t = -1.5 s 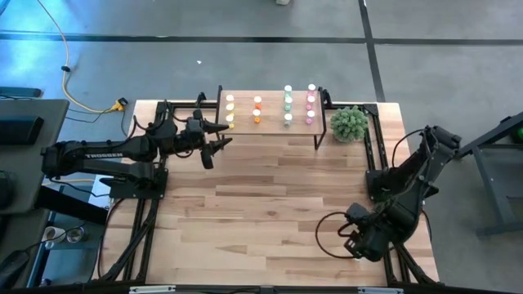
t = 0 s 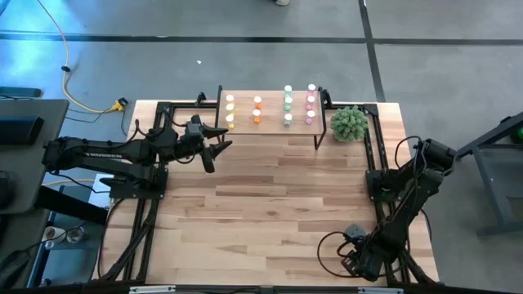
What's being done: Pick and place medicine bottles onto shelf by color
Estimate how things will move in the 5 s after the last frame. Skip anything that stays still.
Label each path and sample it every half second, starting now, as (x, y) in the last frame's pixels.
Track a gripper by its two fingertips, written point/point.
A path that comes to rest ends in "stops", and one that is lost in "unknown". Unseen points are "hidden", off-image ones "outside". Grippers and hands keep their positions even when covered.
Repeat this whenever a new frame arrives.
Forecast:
orange bottle with white cap: hidden hidden hidden (276, 208) (271, 193) (266, 177) (263, 168) (261, 169) (260, 169) (260, 149) (260, 127)
robot's left gripper: (229, 131)/(233, 142) (229, 131)/(233, 141) (232, 137)/(233, 148) (233, 157)/(232, 167) (236, 164)/(235, 175) (251, 166)/(250, 176) (262, 167)/(262, 177) (261, 170)/(261, 177) (261, 172)/(261, 177) (262, 156)/(262, 161) (262, 126)/(264, 130)
robot's right gripper: (354, 260)/(361, 253) (347, 261)/(351, 257) (308, 245)/(311, 242) (276, 207)/(279, 204) (261, 181)/(264, 179) (262, 171)/(265, 169) (262, 171)/(264, 169) (262, 171)/(264, 170) (261, 171)/(264, 168) (258, 142)/(263, 138) (255, 108)/(257, 99)

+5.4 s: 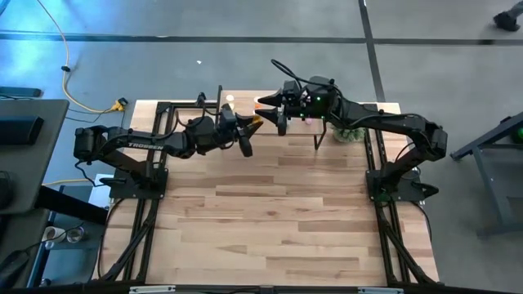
orange bottle with white cap: (258, 116) (257, 114) (258, 114) (258, 114) (258, 115) (257, 117) (254, 123) (268, 131) (264, 132) stops
robot's left gripper: (261, 117)/(263, 122) (261, 114)/(263, 119) (261, 115)/(263, 119) (261, 115)/(263, 119) (258, 119)/(263, 128) (238, 113)/(243, 123) (226, 109)/(232, 119) stops
robot's right gripper: (255, 110)/(257, 101) (255, 112)/(258, 103) (255, 113)/(256, 107) (255, 113)/(256, 108) (257, 108)/(259, 103) (255, 114)/(257, 109) (249, 123)/(253, 119) (262, 129)/(267, 125) (273, 138)/(278, 136) (257, 149)/(262, 146) (253, 127)/(258, 123)

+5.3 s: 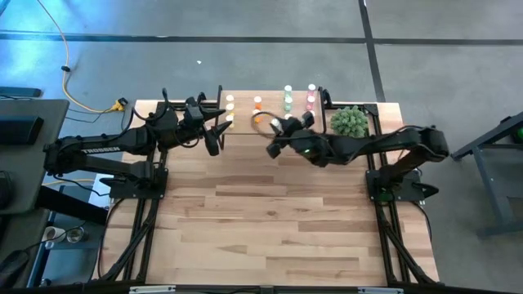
orange bottle with white cap: (274, 126) (280, 126) (258, 129) (256, 125) stops
robot's left gripper: (226, 111)/(232, 121) (225, 109)/(231, 119) (225, 108)/(231, 118) (224, 108)/(231, 118) (224, 107)/(230, 117) (224, 107)/(230, 117) (224, 107)/(230, 117) (224, 106)/(230, 115) (219, 107)/(225, 117) (204, 136)/(206, 147) (205, 158)/(205, 168)
robot's right gripper: (270, 123)/(275, 119) (279, 125)/(282, 120) (255, 128)/(258, 123) (250, 125)/(254, 120) (251, 125)/(254, 120) (251, 125)/(254, 120) (251, 126)/(255, 120) (251, 124)/(255, 118) (253, 116)/(258, 109) (255, 118)/(260, 111) (267, 113)/(272, 105)

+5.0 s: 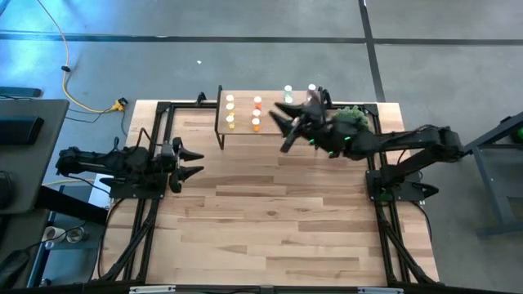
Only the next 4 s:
robot's right gripper: (267, 113)/(272, 105) (323, 104)/(326, 96) (332, 145)/(334, 139) (333, 157)/(334, 151) stops

